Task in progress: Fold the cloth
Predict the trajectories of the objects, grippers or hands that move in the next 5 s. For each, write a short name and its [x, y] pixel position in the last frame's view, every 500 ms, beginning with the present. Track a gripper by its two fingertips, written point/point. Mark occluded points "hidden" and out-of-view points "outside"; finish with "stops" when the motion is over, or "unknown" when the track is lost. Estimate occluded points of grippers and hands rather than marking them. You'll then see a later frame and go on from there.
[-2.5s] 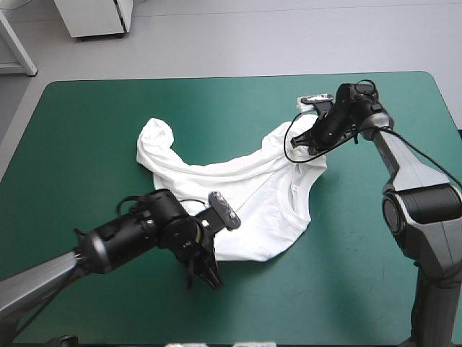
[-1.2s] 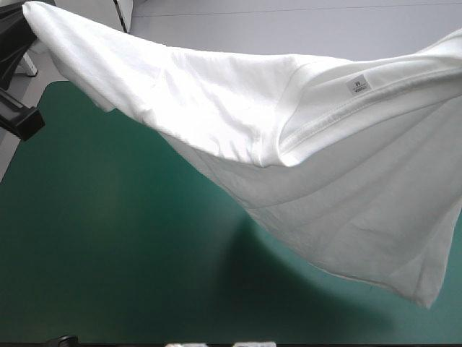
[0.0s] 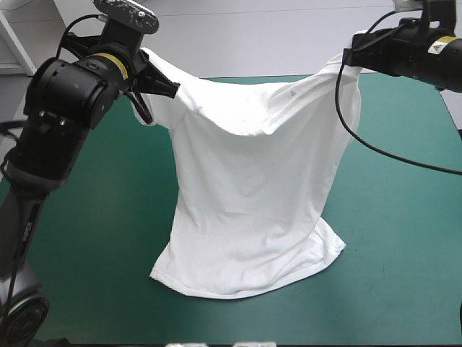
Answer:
white T-shirt: [250, 178] [243, 184] [244, 193] [244, 194] [244, 194] [244, 194] [244, 194] [244, 194] [244, 193] [244, 192] [244, 186]
left gripper: [142, 54]/[145, 57] [159, 63]/[162, 67] [183, 99]/[186, 102] [178, 93]/[171, 110] [159, 142]/[150, 167] [160, 204]/[149, 227] [167, 238]/[154, 258] [160, 248]/[155, 254] [158, 249]/[155, 253] [158, 249]/[155, 253] [158, 236]/[156, 239]
right gripper: [354, 46]/[354, 51] [332, 65]/[333, 69] [320, 101]/[322, 104] [314, 98]/[319, 115] [343, 121]/[350, 146] [350, 165]/[359, 192] [352, 193]/[362, 220] [342, 208]/[352, 233] [327, 221]/[337, 243] [321, 234]/[328, 246] [323, 233]/[326, 237]

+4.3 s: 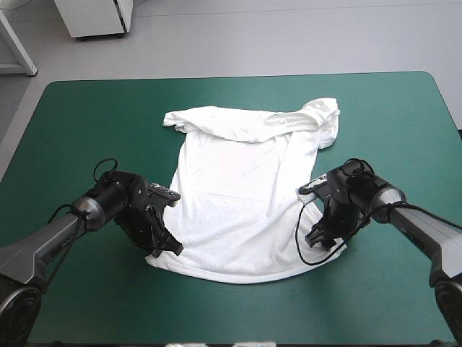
white T-shirt: [244, 193] [243, 190] [245, 180] [244, 152] [245, 151] [245, 131] [243, 58] [250, 50] [250, 88] [245, 133] [248, 183]
left gripper: [158, 249]/[155, 253] [158, 248]/[155, 251] [158, 217]/[155, 220] [142, 129]/[141, 135] [83, 69]/[85, 77] outside outside outside [155, 52]/[154, 58] [149, 154]/[147, 159] [141, 246]/[139, 250]
right gripper: [318, 229]/[328, 248] [325, 240]/[328, 244] [322, 222]/[325, 225] [342, 135]/[343, 141] [410, 52]/[408, 60] outside outside outside [341, 64]/[342, 69] [343, 144]/[345, 149] [357, 239]/[359, 243]

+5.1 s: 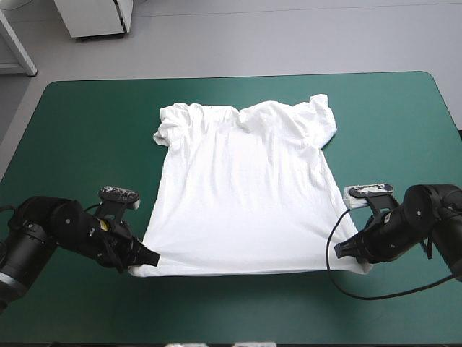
white T-shirt: [248, 192] [248, 207] [249, 214] [250, 215] [250, 215] [250, 215] [250, 215] [250, 215] [249, 215] [247, 211] [247, 164]
left gripper: [140, 262]/[138, 267] [136, 290]/[134, 294] [144, 280]/[135, 303] [159, 220]/[149, 244] [171, 165]/[162, 186] [173, 158]/[164, 178] [174, 161]/[166, 179] [168, 172]/[165, 176] [168, 171]/[165, 175] [160, 158]/[158, 162] [149, 100]/[147, 105]
right gripper: [359, 257]/[362, 261] [359, 281]/[362, 285] [354, 269]/[362, 291] [350, 215]/[358, 241] [345, 166]/[351, 191] [336, 151]/[342, 174] [328, 153]/[334, 175] [313, 154]/[317, 173] [305, 169]/[307, 174] [308, 157]/[311, 162] [324, 98]/[326, 103]

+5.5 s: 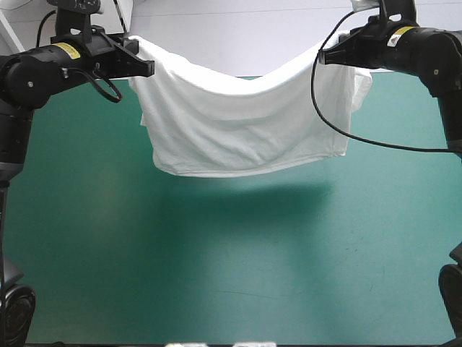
white T-shirt: [247, 117] [253, 87] [262, 74] [263, 113] [260, 147] [256, 177] [259, 194] stops
left gripper: [137, 43]/[137, 48] [155, 6]/[155, 11] [170, 18]/[170, 23] [180, 66]/[179, 70] [177, 135]/[175, 140] [170, 192]/[166, 200] [165, 192]/[156, 216] [165, 133]/[158, 157] [164, 128]/[158, 152] [163, 131]/[157, 154] [163, 133]/[156, 156]
right gripper: [340, 40]/[341, 46] [347, 27]/[347, 32] [347, 26]/[347, 31] [341, 84]/[343, 88] [336, 148]/[337, 152] [335, 195]/[339, 203] [350, 193]/[357, 215] [350, 167]/[355, 191] [346, 170]/[349, 191] [349, 184]/[351, 194] [348, 187]/[350, 191]

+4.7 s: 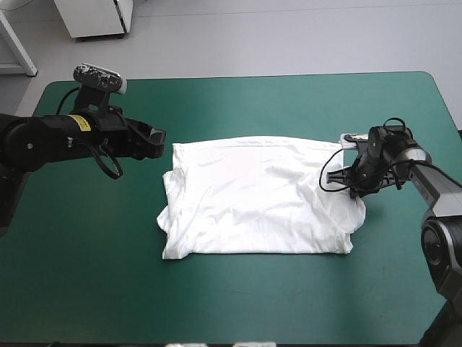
left gripper: [163, 132]/[157, 155] [162, 134]/[156, 158] [162, 137]/[155, 161] [161, 139]/[154, 163] [158, 152]/[147, 178] [157, 192]/[144, 218] [171, 227]/[159, 251] [182, 233]/[171, 253] [177, 242]/[171, 250] [173, 244]/[170, 248] [173, 244]/[171, 247]
right gripper: [351, 189]/[352, 194] [345, 183]/[346, 187] [327, 180]/[328, 184] [304, 178]/[308, 186] [309, 151]/[316, 170] [337, 148]/[347, 173] [353, 171]/[363, 198] [357, 179]/[366, 207] [345, 206]/[353, 232] [338, 229]/[343, 247] [337, 240]/[340, 246]

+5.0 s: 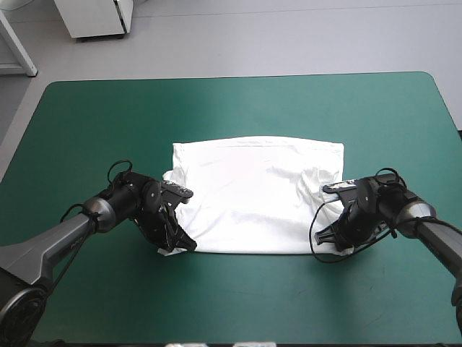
white T-shirt: [255, 197] [256, 192] [256, 184] [254, 178] [250, 174] stops
left gripper: [173, 244]/[170, 248] [177, 229]/[174, 232] [172, 194]/[170, 199] [172, 175]/[170, 179] [174, 160]/[172, 165] [175, 166]/[172, 171] [175, 152]/[166, 171] [192, 153]/[184, 172] [218, 161]/[212, 173] [244, 169]/[241, 175] [252, 172]/[250, 176]
right gripper: [337, 241]/[340, 247] [336, 227]/[338, 232] [338, 195]/[340, 200] [328, 167]/[331, 171] [317, 142]/[319, 146] [315, 151]/[317, 157] [323, 132]/[330, 150] [327, 128]/[332, 150] [327, 132]/[329, 153] [328, 136]/[326, 156] [325, 144]/[323, 158]

